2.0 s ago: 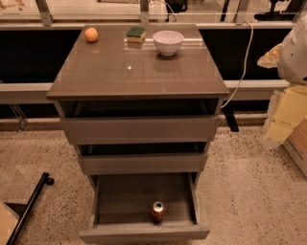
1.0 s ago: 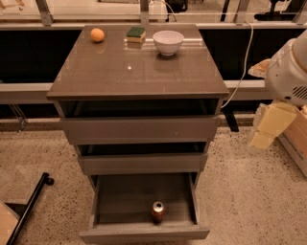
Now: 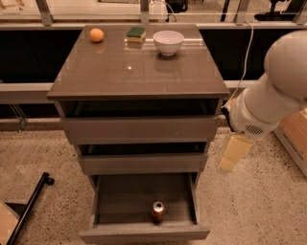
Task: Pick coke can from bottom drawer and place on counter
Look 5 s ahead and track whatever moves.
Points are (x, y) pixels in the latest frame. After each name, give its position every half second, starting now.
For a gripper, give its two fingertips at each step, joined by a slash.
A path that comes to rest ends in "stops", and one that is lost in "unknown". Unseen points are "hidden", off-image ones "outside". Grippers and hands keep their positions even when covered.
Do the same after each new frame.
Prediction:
robot gripper: (222, 171)/(224, 104) (207, 183)/(215, 127) (190, 197)/(206, 149) (183, 205)/(200, 163) (179, 208)/(196, 166) (174, 208)/(190, 168) (171, 207)/(187, 168) (169, 211)/(185, 174) (171, 214)/(188, 179) (173, 216)/(187, 183) (171, 217)/(183, 186)

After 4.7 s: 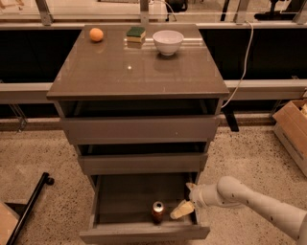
red coke can: (158, 212) (158, 212) (158, 212) (158, 212) (158, 212) (158, 212) (157, 212) (157, 211) (163, 203) (170, 194) (175, 186)
robot gripper: (172, 216)/(186, 184) (170, 217)/(182, 187) (166, 218)/(178, 190) (162, 219)/(173, 192) (158, 219)/(168, 194) (154, 217)/(163, 196) (150, 215)/(157, 199) (149, 211)/(153, 200) (154, 202)/(158, 191) (159, 192)/(163, 181) (160, 186)/(164, 174)

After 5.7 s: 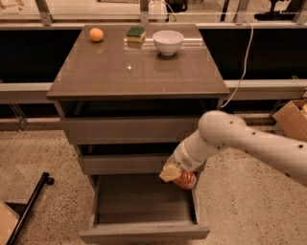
red coke can: (181, 177) (184, 173) (183, 168) (180, 157) (173, 131) (166, 106) (164, 96) (170, 91) (176, 85) (183, 68) (187, 61)
robot gripper: (161, 177)/(166, 166) (162, 172)/(167, 161) (163, 167)/(168, 155) (160, 155)/(166, 141) (152, 131)/(158, 114) (143, 107)/(150, 88) (140, 97)/(148, 78) (147, 89)/(157, 71) (155, 81)/(166, 65) (165, 59)/(176, 47) (171, 50)/(181, 40)

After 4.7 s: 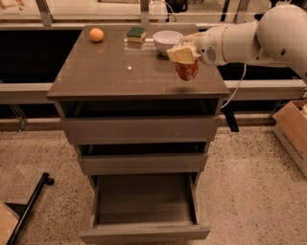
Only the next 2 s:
robot gripper: (168, 52)/(179, 41) (172, 49)/(182, 40) (177, 46)/(185, 38) (174, 47)/(183, 39) (170, 49)/(183, 38)

